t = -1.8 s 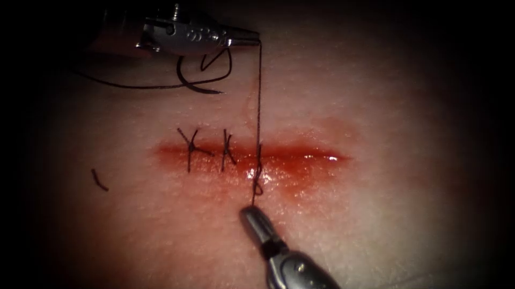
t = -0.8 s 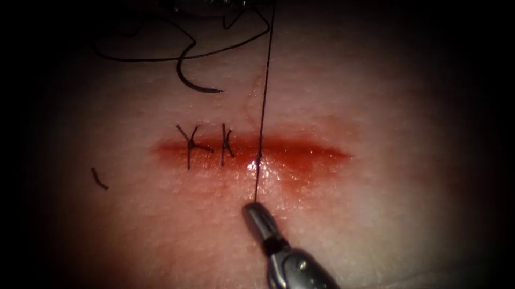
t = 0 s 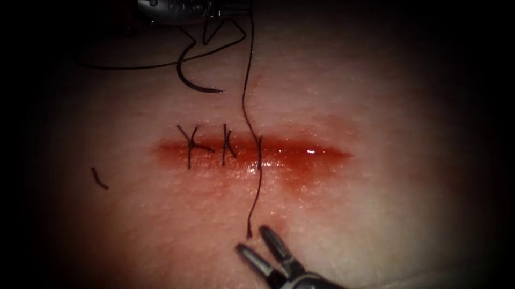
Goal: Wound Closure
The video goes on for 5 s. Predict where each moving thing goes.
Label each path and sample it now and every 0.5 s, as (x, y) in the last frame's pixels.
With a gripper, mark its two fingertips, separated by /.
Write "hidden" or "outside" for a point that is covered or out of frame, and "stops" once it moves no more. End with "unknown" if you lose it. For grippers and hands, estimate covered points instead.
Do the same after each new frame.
black suture thread: (233, 44) (192, 84) (165, 119) (172, 158) (176, 174) (178, 177) (180, 175) (183, 174) (187, 177) (192, 177) (192, 182)
left gripper: (251, 4)/(251, 11) (193, 59)/(192, 67) (169, 107)/(168, 116) (190, 153)/(190, 162) (224, 160)/(223, 168) (242, 157)/(241, 164) (248, 153)/(246, 161) (249, 151)/(248, 159) (245, 153)/(244, 161) (245, 157)/(244, 165) (245, 167)/(243, 175)
right gripper: (238, 246)/(263, 228) (249, 224)/(253, 216) (220, 189)/(224, 181) (214, 150)/(217, 140) (210, 144)/(211, 133) (214, 162)/(216, 157) (224, 192)/(229, 195) (226, 209)/(243, 226) (222, 209)/(258, 243) (234, 221)/(258, 244) (245, 226)/(252, 232)

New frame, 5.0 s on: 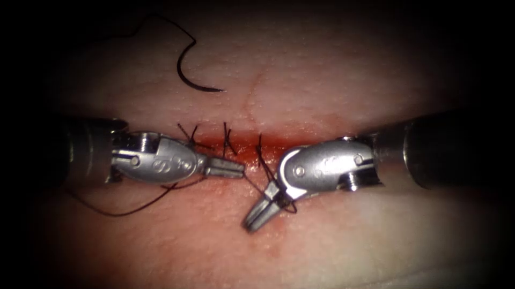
black suture thread: (192, 182) (181, 197) (181, 221) (181, 227) (180, 229) (185, 216) (191, 142) (185, 90) (197, 96) (185, 112) (185, 112)
short black thread tail: (257, 219) (266, 173) (267, 141) (266, 113) (270, 92) (260, 88) (255, 88) (253, 88) (253, 88) (262, 86) (259, 87)
left gripper: (245, 167)/(243, 175) (220, 218)/(219, 226) (199, 277)/(197, 286) outside outside (226, 274)/(223, 283) (235, 186)/(229, 198) (229, 92)/(224, 104) (243, 100)/(241, 110) (242, 131)/(240, 139) (249, 138)/(247, 147)
right gripper: (245, 226)/(252, 232) (257, 175)/(262, 183) (260, 140)/(266, 148) (256, 107)/(260, 116) (259, 84)/(262, 93) (275, 64)/(280, 104) (265, 86)/(267, 103) (217, 113)/(217, 122) (225, 137)/(224, 147) (220, 140)/(217, 149) (242, 119)/(225, 131)

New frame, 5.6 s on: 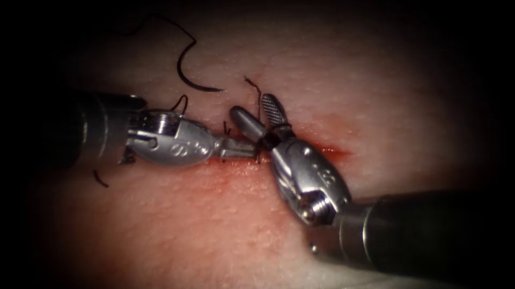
black suture thread: (185, 112) (187, 108) (180, 104) (199, 68) (218, 31) (230, 17) (241, 21) (221, 33) (214, 42) (213, 48) (217, 58)
short black thread tail: (256, 88) (256, 88) (257, 94) (255, 124) (253, 154) (256, 170) (257, 185) (257, 191) stops
left gripper: (257, 147)/(256, 156) (264, 140)/(262, 150) (255, 132)/(253, 142) (257, 77)/(256, 85) (260, 22)/(259, 27) (258, 1)/(258, 5) (240, 4)/(241, 11) (215, 20)/(216, 29) (212, 30)/(213, 41) (220, 36)/(220, 50) (228, 47)/(229, 62)
right gripper: (267, 95)/(233, 109) (266, 83)/(234, 96) (257, 88)/(249, 92) (253, 117)/(246, 122) (250, 147)/(243, 152) (255, 163)/(241, 174) (261, 176)/(229, 205) (281, 158)/(239, 193) (268, 126)/(235, 161) (252, 108)/(216, 143) (242, 96)/(207, 129)

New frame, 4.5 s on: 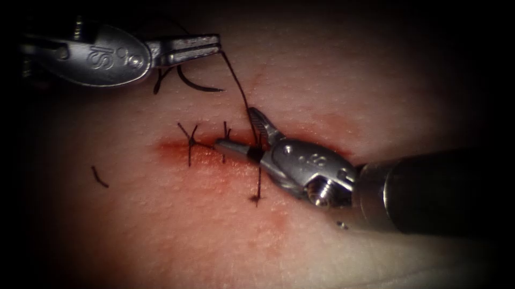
black suture thread: (213, 48) (217, 58) (206, 74) (149, 132) (107, 191) (104, 211) (126, 205) (148, 198) (146, 197) (119, 192) (113, 191)
left gripper: (220, 36)/(220, 50) (228, 47)/(229, 62) (225, 60)/(226, 76) (187, 122)/(185, 145) (126, 193)/(113, 247) (111, 206)/(97, 283) (127, 181)/(119, 277) (142, 156)/(141, 270) (148, 197)/(138, 284) (90, 246)/(76, 288) (155, 180)/(141, 268)
right gripper: (252, 108)/(216, 143) (242, 96)/(207, 129) (241, 92)/(209, 121) (283, 100)/(250, 135) (321, 102)/(295, 146) (333, 110)/(312, 155) (326, 122)/(309, 163) (320, 133)/(307, 171) (309, 142)/(297, 175) (305, 145)/(294, 174) (305, 147)/(296, 175)

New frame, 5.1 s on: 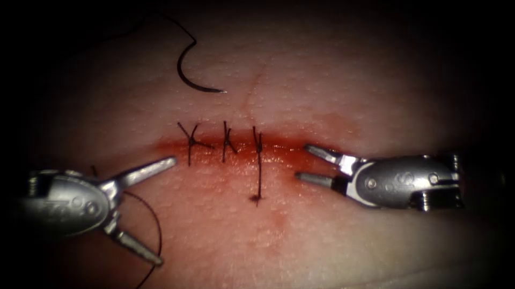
short black thread tail: (257, 191) (257, 191) (257, 191) (251, 183) (242, 171) (242, 168) (247, 172) (250, 177) (216, 161) (159, 132) (112, 128)
left gripper: (175, 161)/(161, 262) (216, 165)/(210, 241) (257, 169)/(258, 219) (253, 178)/(253, 192) (241, 167)/(241, 176) (242, 166)/(242, 175) (249, 171)/(249, 180) (252, 176)/(252, 185) (218, 159)/(218, 168) (160, 129)/(161, 136) (114, 128)/(114, 135)
right gripper: (306, 148)/(296, 176) (308, 150)/(300, 177) (311, 152)/(303, 179) (296, 155)/(291, 186) (274, 161)/(269, 198) (251, 138)/(245, 186) (225, 129)/(222, 175) (210, 138)/(209, 160) (242, 144)/(238, 163) (299, 143)/(290, 181) (333, 142)/(321, 192)

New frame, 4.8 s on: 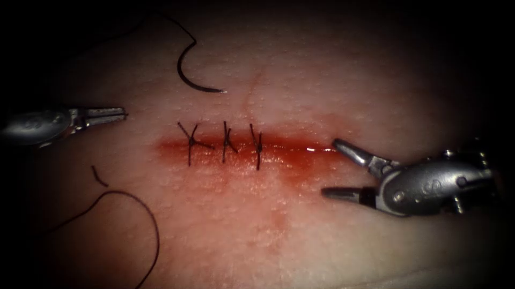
black suture thread: (113, 191) (113, 191) (113, 191) (113, 191) (113, 191) (113, 191) (113, 191) (102, 196) (81, 223) (78, 253) (85, 272)
curved suture needle: (188, 75) (188, 75) (188, 75) (188, 75) (188, 75) (188, 75) (189, 76) (181, 78) (182, 73) (205, 75) (233, 87)
short black thread tail: (125, 114) (94, 150) (67, 144) (57, 149) stops
left gripper: (126, 111)/(126, 117) (97, 153)/(97, 161) (72, 138)/(74, 209) (79, 92)/(85, 158) (147, 68)/(148, 129) (195, 56)/(192, 106) (210, 70)/(204, 107) (211, 88)/(205, 108) (214, 96)/(209, 107) (231, 108)/(227, 121) (253, 128)/(248, 144)
right gripper: (334, 142)/(322, 192) (331, 142)/(319, 192) (332, 143)/(320, 193) (337, 145)/(324, 196) (343, 148)/(331, 199) (349, 153)/(336, 204) (350, 155)/(337, 207) (349, 156)/(335, 209) (352, 162)/(344, 189) (342, 145)/(338, 160) (325, 115)/(321, 140)

